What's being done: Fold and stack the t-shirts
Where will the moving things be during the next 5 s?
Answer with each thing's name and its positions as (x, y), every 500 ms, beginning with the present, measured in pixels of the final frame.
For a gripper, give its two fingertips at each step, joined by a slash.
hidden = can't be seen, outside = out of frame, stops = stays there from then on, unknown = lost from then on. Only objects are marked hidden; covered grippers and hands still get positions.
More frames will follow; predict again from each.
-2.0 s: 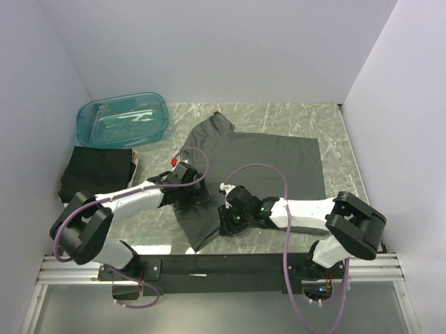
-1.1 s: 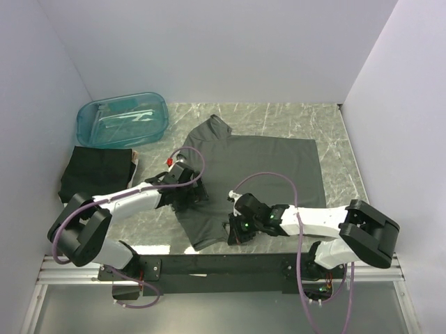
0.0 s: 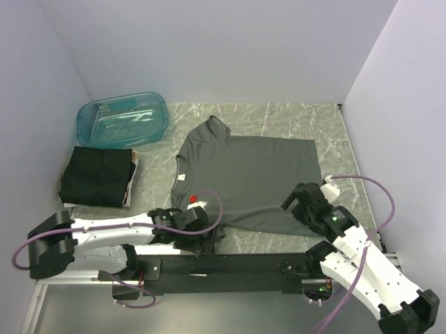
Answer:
dark grey t-shirt: (247, 184) (247, 184) (247, 183) (247, 183) (247, 182) (247, 180) (247, 177) (247, 171) (247, 167) stops
robot's left gripper: (191, 249)/(214, 252) (203, 254)/(203, 254) (196, 248)/(196, 248) (194, 243)/(194, 243) (193, 239)/(193, 239) (192, 236)/(192, 236) (200, 219)/(200, 219) (200, 192)/(200, 192) (197, 173)/(197, 173) (198, 159)/(202, 161) (181, 141)/(203, 144)
robot's right gripper: (285, 204)/(305, 219) (302, 204)/(315, 224) (302, 218)/(314, 235) (303, 225)/(309, 234) (301, 226)/(308, 236) (302, 228)/(303, 230) (307, 217)/(307, 217) (309, 199)/(309, 199) (306, 184)/(306, 184) (302, 176)/(303, 177) (302, 161)/(317, 170)

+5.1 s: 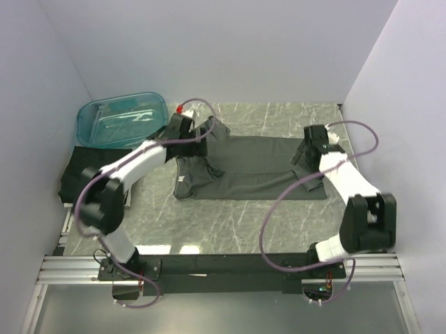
robot's left gripper: (185, 153)/(207, 153) (196, 182)/(216, 179) (177, 176)/(197, 169) (177, 173)/(198, 167) (208, 171)/(227, 167) (225, 165)/(227, 165) (211, 164)/(227, 164) (201, 162)/(221, 159) (192, 156)/(209, 152) (186, 150)/(205, 144) (196, 171)/(216, 166)
robot's right gripper: (296, 164)/(313, 175) (279, 175)/(297, 184) (290, 172)/(308, 181) (302, 149)/(319, 160) (281, 171)/(296, 182) (282, 170)/(298, 181) (282, 173)/(298, 183) (260, 176)/(278, 181) (219, 164)/(233, 164) (221, 159)/(223, 159) (225, 160)/(229, 160)

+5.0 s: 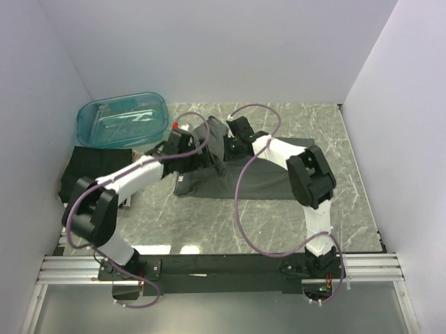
dark grey t-shirt: (247, 165) (247, 165) (243, 165) (238, 177) (236, 188) stops
robot's left gripper: (194, 169)/(214, 164) (190, 181)/(211, 175) (179, 181)/(199, 173) (170, 197)/(190, 187) (162, 203)/(182, 190) (195, 187)/(217, 180) (202, 189)/(223, 183) (195, 182)/(217, 176) (183, 134)/(203, 126) (191, 140)/(205, 136) (197, 140)/(197, 140)
robot's right gripper: (224, 160)/(228, 160) (273, 166)/(285, 172) (284, 175)/(297, 183) (282, 185)/(295, 195) (283, 188)/(300, 199) (284, 179)/(301, 189) (285, 180)/(302, 190) (288, 180)/(305, 190) (294, 172)/(313, 183) stops

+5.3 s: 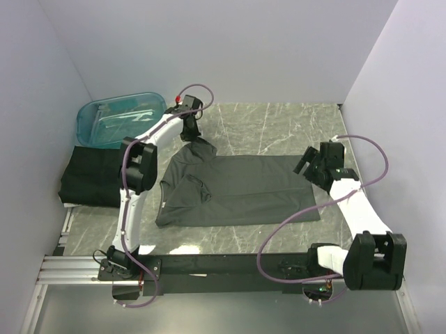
dark grey t-shirt: (236, 188) (236, 188) (236, 188) (236, 188) (236, 189) (236, 192) (237, 196) stops
robot's left gripper: (193, 141)/(193, 141) (192, 139)/(192, 139) (189, 142)/(189, 142) (187, 146)/(187, 146) (188, 149)/(188, 149) (185, 162)/(185, 162) (185, 177)/(185, 177) (181, 196)/(184, 195) (170, 197)/(193, 188) (197, 179)/(217, 173) (199, 195)/(221, 192)
robot's right gripper: (296, 170)/(315, 181) (299, 145)/(316, 155) (297, 151)/(309, 157) (298, 155)/(304, 158) (303, 160)/(303, 160) (302, 161)/(302, 161) (304, 163)/(304, 163) (305, 175)/(307, 176) (300, 170)/(317, 180) (286, 167)/(303, 177) (285, 172)/(302, 181)

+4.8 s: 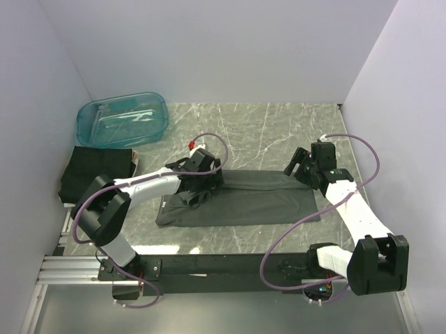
dark grey t-shirt: (238, 198) (238, 198) (238, 198) (237, 197) (236, 191) (234, 186) (234, 180) (234, 175) stops
robot's left gripper: (201, 188)/(223, 184) (198, 197)/(220, 194) (197, 192)/(220, 190) (186, 197)/(208, 191) (194, 166)/(214, 159) (232, 135)/(248, 127) (238, 133)/(252, 123) (225, 126)/(239, 114) (224, 122)/(241, 113) (203, 219)/(224, 215) (206, 234)/(214, 232)
robot's right gripper: (285, 171)/(302, 180) (283, 173)/(301, 182) (278, 166)/(295, 174) (279, 179)/(296, 187) (273, 189)/(290, 197) (229, 251)/(245, 246) (225, 248)/(244, 240) (237, 218)/(259, 219) (249, 213)/(271, 217) (250, 227)/(270, 229) (253, 232)/(271, 235)

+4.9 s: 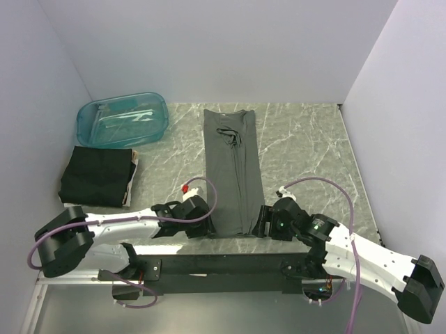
dark grey t-shirt: (234, 175) (234, 175) (234, 175) (233, 160) (233, 152) (233, 149) stops
robot's left gripper: (206, 233)/(215, 232) (213, 232)/(213, 232) (215, 231)/(215, 231) (220, 190)/(220, 190) (216, 159)/(216, 159) (214, 150)/(214, 150) (210, 152)/(213, 152) (199, 154)/(217, 147) (182, 179)/(201, 170) (182, 181)/(200, 172) (194, 187)/(211, 180)
robot's right gripper: (253, 232)/(271, 234) (258, 235)/(271, 237) (263, 231)/(263, 231) (259, 190)/(259, 190) (256, 158)/(256, 158) (253, 151)/(253, 151) (252, 150)/(252, 150) (245, 145)/(261, 151) (225, 158)/(241, 161) (219, 129)/(235, 134) (248, 145)/(266, 151)

